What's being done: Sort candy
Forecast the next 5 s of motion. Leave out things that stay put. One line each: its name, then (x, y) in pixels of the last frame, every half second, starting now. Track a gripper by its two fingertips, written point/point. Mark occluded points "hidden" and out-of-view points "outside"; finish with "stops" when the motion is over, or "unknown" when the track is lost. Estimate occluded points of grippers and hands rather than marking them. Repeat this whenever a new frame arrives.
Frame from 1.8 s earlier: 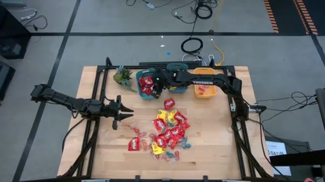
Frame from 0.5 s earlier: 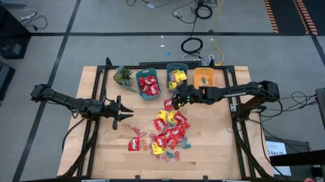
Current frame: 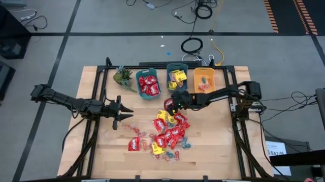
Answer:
red Skittles packet: (169, 104) (167, 102) (157, 95) (147, 85) (147, 88) (147, 90) stops
red Skittles packet: (159, 124) (159, 125) (159, 125) (159, 125) (159, 125) (159, 125) hidden hidden (148, 107) (146, 92) (146, 82)
robot's right gripper: (167, 106)/(173, 100) (170, 107)/(171, 106) (157, 91)/(157, 90) (149, 88)/(150, 87) (149, 88)/(153, 83) (156, 113)/(157, 106) (157, 126)/(158, 119) (157, 131)/(159, 126) (153, 120)/(153, 120) (148, 86)/(148, 86) (147, 81)/(148, 80)

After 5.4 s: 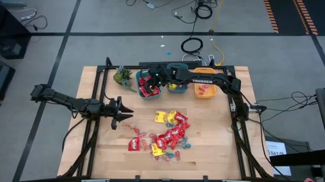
pink candy in clear wrapper: (127, 126) (127, 126) (127, 126) hidden hidden hidden hidden (176, 92) (198, 80) (203, 80) (203, 80)
robot's left gripper: (134, 112)/(133, 116) (134, 109)/(133, 117) (132, 110)/(133, 117) (127, 118)/(128, 125) (127, 123)/(128, 129) (128, 124)/(128, 125) (139, 117)/(139, 117) (173, 94)/(173, 94) (203, 76)/(203, 76) (203, 70)/(204, 73) (203, 71)/(205, 74)
robot's right gripper: (145, 85)/(149, 81) (151, 99)/(156, 95) (166, 116)/(170, 110) (187, 137)/(189, 131) (200, 143)/(202, 136) (208, 140)/(210, 133) (206, 144)/(208, 137) (206, 144)/(208, 137) (204, 140)/(206, 134) (204, 139)/(207, 133) (204, 137)/(207, 132)

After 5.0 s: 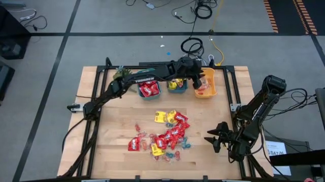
yellow candy packet: (160, 117) (160, 117) (160, 117) (162, 117) (166, 117) (162, 113) (172, 85) (175, 81) stops
robot's left gripper: (203, 71)/(205, 74) (182, 80)/(183, 84) (168, 103)/(170, 107) (162, 113)/(163, 116) (161, 115)/(161, 118) (159, 114)/(159, 114) (168, 84)/(168, 84) (176, 74)/(177, 76) (176, 72)/(178, 75) (171, 75)/(172, 78) (167, 96)/(168, 99)

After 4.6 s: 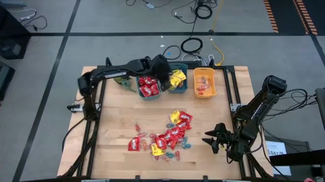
yellow candy packet: (175, 117) (175, 117) (176, 117) (174, 118) (175, 107) (179, 87) stops
blue candy in clear wrapper: (171, 125) (171, 125) hidden hidden hidden (160, 125) stops
robot's left gripper: (167, 76)/(169, 79) (170, 103)/(170, 106) (177, 115)/(177, 119) (171, 119)/(171, 121) (170, 112)/(170, 112) (179, 83)/(179, 83) (179, 75)/(180, 78) (180, 77)/(181, 80) (173, 93)/(174, 96) (142, 115)/(142, 118) (136, 118)/(135, 121)
robot's right gripper: (202, 139)/(205, 133) (202, 139)/(205, 134) (202, 141)/(204, 136) (202, 143)/(204, 137) (202, 142)/(204, 136) (201, 140)/(203, 134) (200, 139)/(203, 133) (200, 139)/(203, 133) (199, 141)/(201, 135) (192, 131)/(194, 124) (185, 118)/(189, 110)

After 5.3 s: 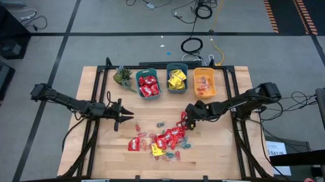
red Skittles packet: (187, 117) (184, 116) (169, 105) (150, 76) (151, 80) stops
red Skittles packet: (183, 125) (181, 123) (182, 123) (182, 123) (182, 123) (182, 123) (182, 123) (182, 123) (181, 122) (180, 120) (180, 110)
robot's right gripper: (185, 120)/(189, 112) (183, 119)/(185, 116) (170, 105)/(170, 104) (151, 78)/(153, 76) (148, 76)/(153, 71) (153, 78)/(157, 72) (167, 102)/(171, 96) (182, 127)/(184, 120) (180, 123)/(183, 117) (180, 121)/(182, 119) (179, 107)/(179, 107)

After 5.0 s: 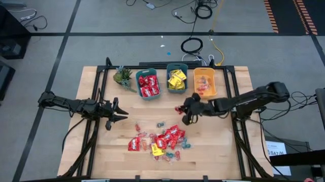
red Skittles packet: (180, 110) (158, 90) (146, 82) stops
blue candy in clear wrapper: (160, 125) (160, 125) (160, 125) (160, 125) (160, 125) (160, 125) hidden hidden hidden (186, 89) hidden
robot's right gripper: (179, 107)/(179, 107) (157, 88)/(157, 88) (146, 82)/(148, 79) (146, 83)/(149, 77) (146, 83)/(150, 77) (156, 92)/(159, 86) (160, 122)/(160, 114) (161, 127)/(161, 122) (160, 121)/(161, 120) (178, 100)/(178, 100) (203, 79)/(203, 79)

